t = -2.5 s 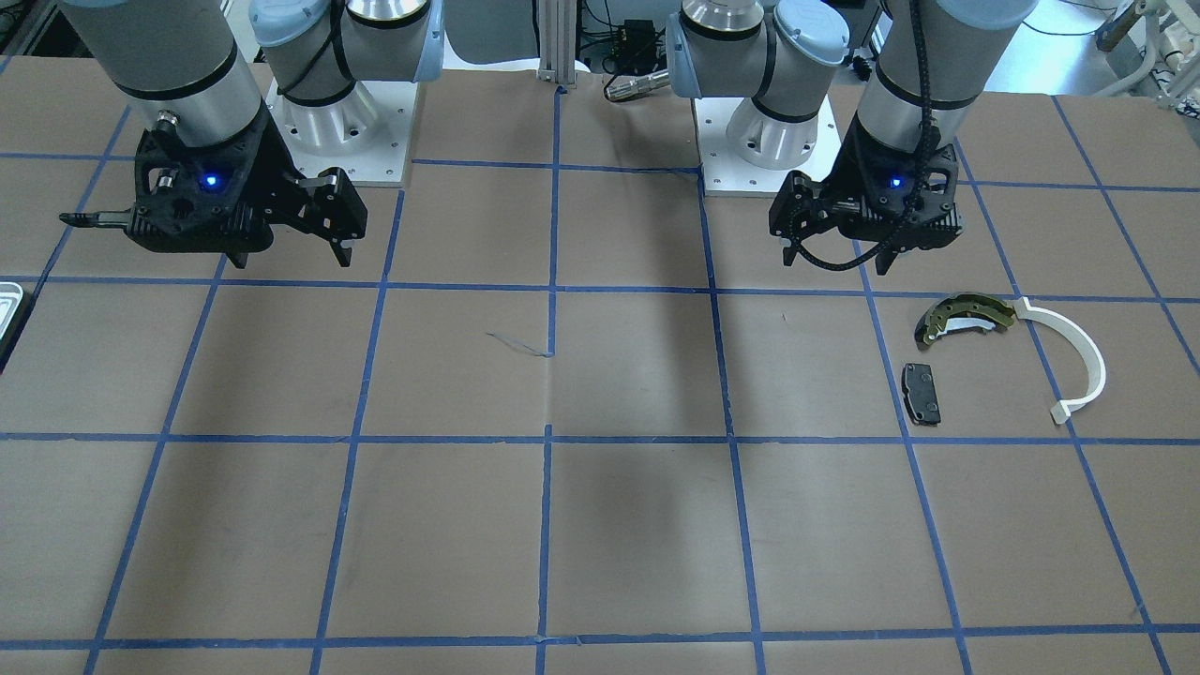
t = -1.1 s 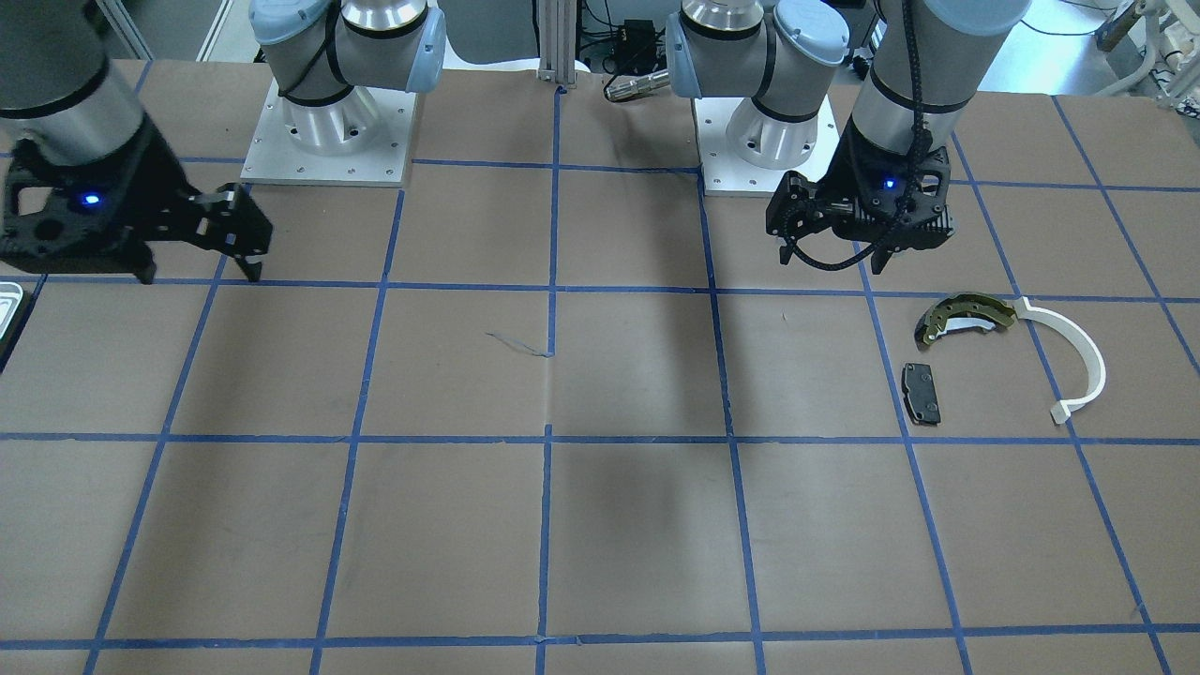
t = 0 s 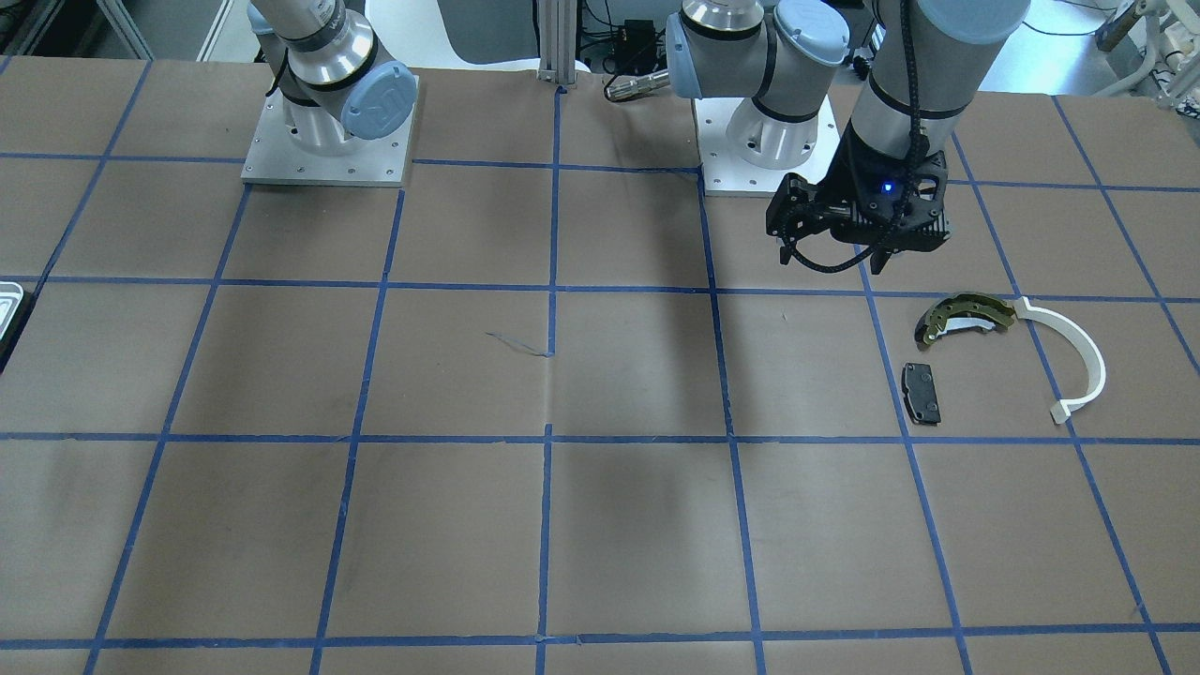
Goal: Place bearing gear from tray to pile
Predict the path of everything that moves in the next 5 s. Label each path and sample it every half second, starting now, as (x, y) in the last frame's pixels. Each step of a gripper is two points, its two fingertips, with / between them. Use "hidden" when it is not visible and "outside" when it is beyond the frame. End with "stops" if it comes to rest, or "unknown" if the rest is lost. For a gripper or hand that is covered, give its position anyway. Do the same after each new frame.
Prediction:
robot's left gripper: (868, 270)/(786, 261) (869, 276)/(787, 268) (869, 278)/(787, 269) (865, 278)/(784, 269) (861, 277)/(782, 268) (864, 275)/(784, 266) (866, 254)/(784, 244) (859, 236)/(777, 224) (858, 242)/(777, 230) (865, 243)/(785, 233) (868, 243)/(788, 234)

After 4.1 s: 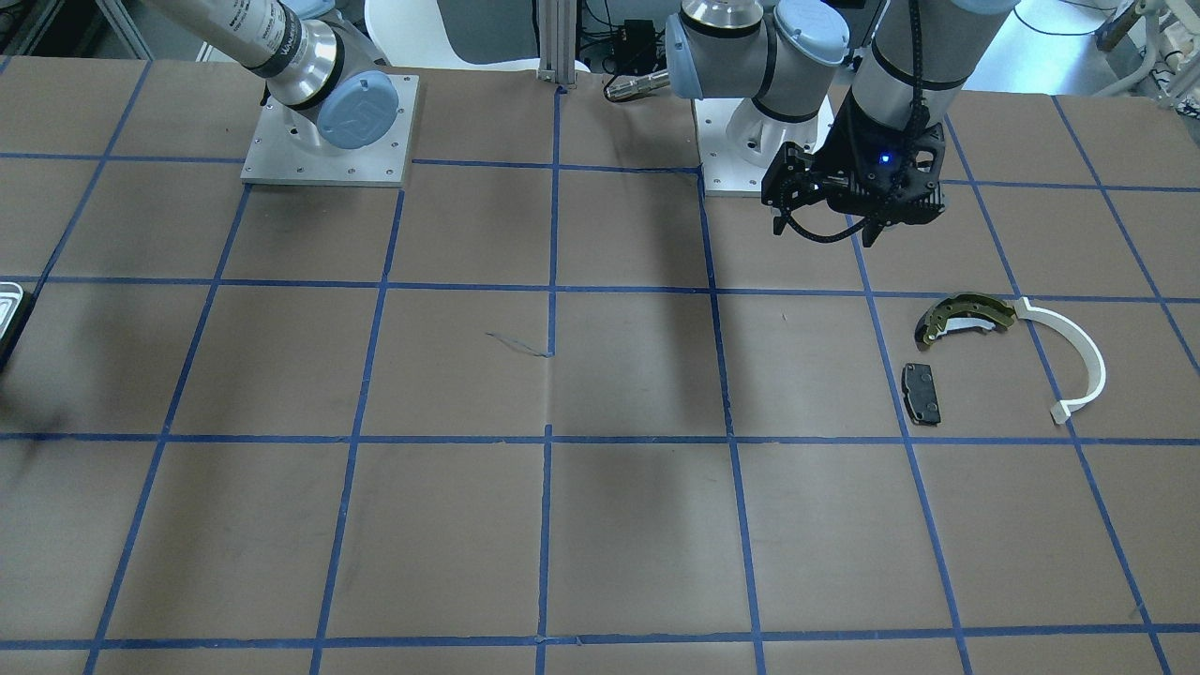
robot's left gripper: (859, 243)/(779, 231) (866, 242)/(786, 232) (869, 246)/(789, 237) (884, 247)/(803, 241) (901, 252)/(821, 249) (849, 246)/(770, 237) (824, 230)/(744, 217) (824, 232)/(745, 219) (811, 274)/(734, 263) (724, 340)/(653, 326) (644, 384)/(580, 366)
robot's right gripper: outside outside outside outside (194, 377)/(171, 384) (476, 350)/(457, 353) (590, 350)/(573, 352) (593, 363)/(553, 368) (469, 359)/(394, 360) (223, 354)/(140, 362) (45, 342)/outside

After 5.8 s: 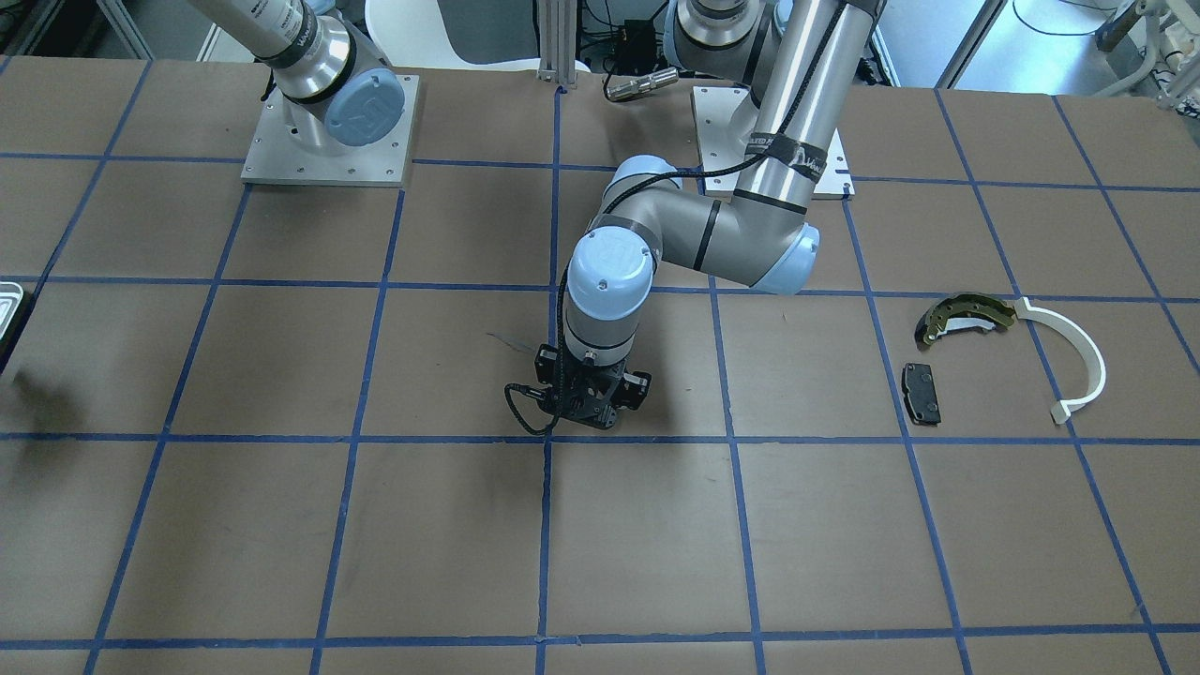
robot's left gripper: (612, 408)/(563, 394) (597, 405)/(578, 400) (605, 412)/(585, 406) (743, 428)/(720, 423) (915, 416)/(891, 412) (991, 401)/(969, 397) (1006, 402)/(985, 397) (984, 389)/(965, 385) (970, 381)/(952, 377) (990, 380)/(944, 370) (1024, 401)/(959, 386)
robot's right gripper: outside outside outside outside outside outside (150, 368)/(131, 366) (408, 356)/(389, 356) (560, 341)/(543, 343) (603, 352)/(586, 354) (569, 379)/(509, 387)

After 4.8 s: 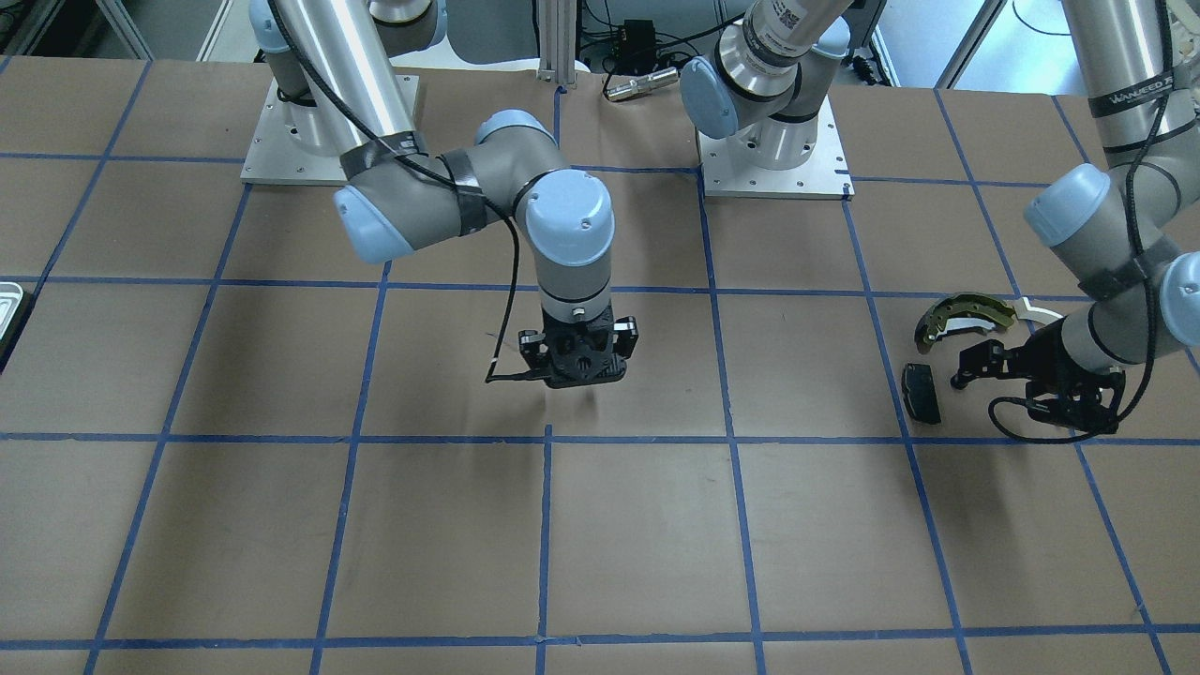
robot's left gripper: (1020, 390)/(958, 377) (978, 421)/(906, 403) (779, 424)/(707, 410) (650, 402)/(584, 390) (630, 379)/(570, 368) (624, 371)/(581, 363) (616, 371)/(589, 366) (623, 377)/(607, 374) (767, 404)/(750, 402) (956, 396)/(939, 392) (1032, 378)/(1016, 374)
robot's right gripper: (600, 367)/(560, 372) (448, 378)/(368, 387) (327, 280)/(224, 282) (331, 240)/(226, 241) (341, 278)/(241, 278) (347, 276)/(250, 276) (344, 274)/(248, 273) (345, 272)/(249, 272) (346, 260)/(252, 259) (339, 246)/(244, 244) (305, 250)/(205, 245)

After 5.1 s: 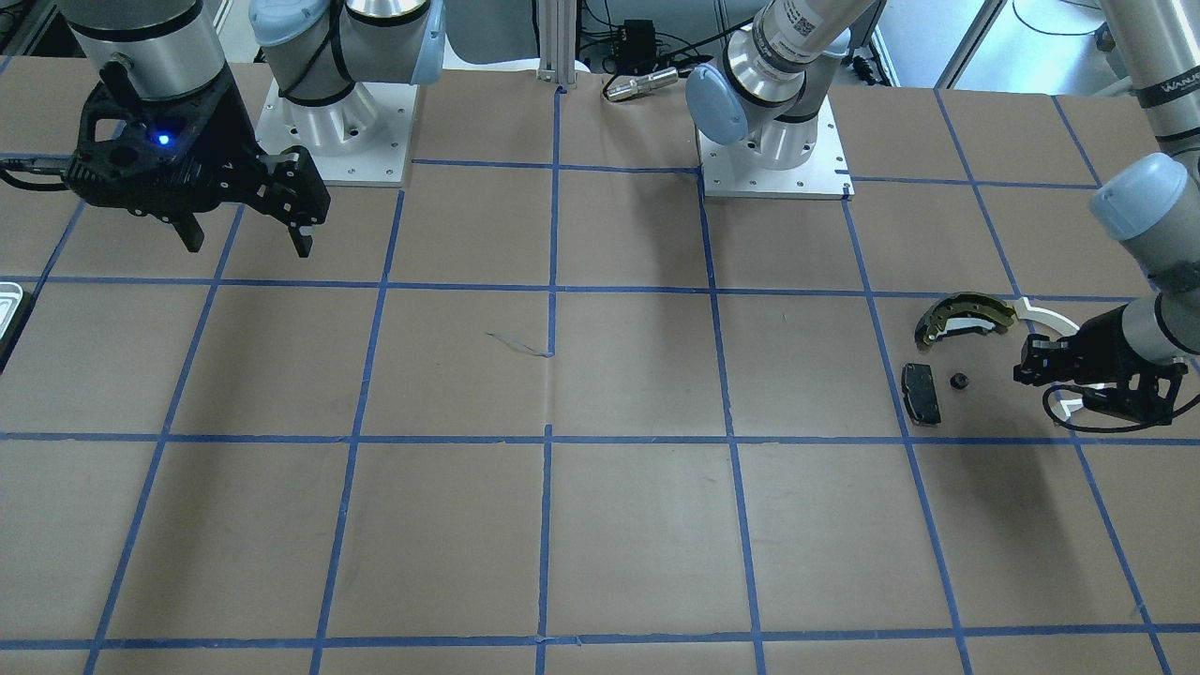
robot's left gripper: (1029, 379)/(1014, 375) (1009, 386)/(995, 382) (998, 385)/(984, 381) (993, 384)/(979, 380) (989, 383)/(975, 379) (1009, 387)/(969, 375) (1045, 396)/(990, 381) (1027, 370)/(948, 360) (910, 327)/(824, 311) (847, 281)/(763, 268) (859, 261)/(774, 250)

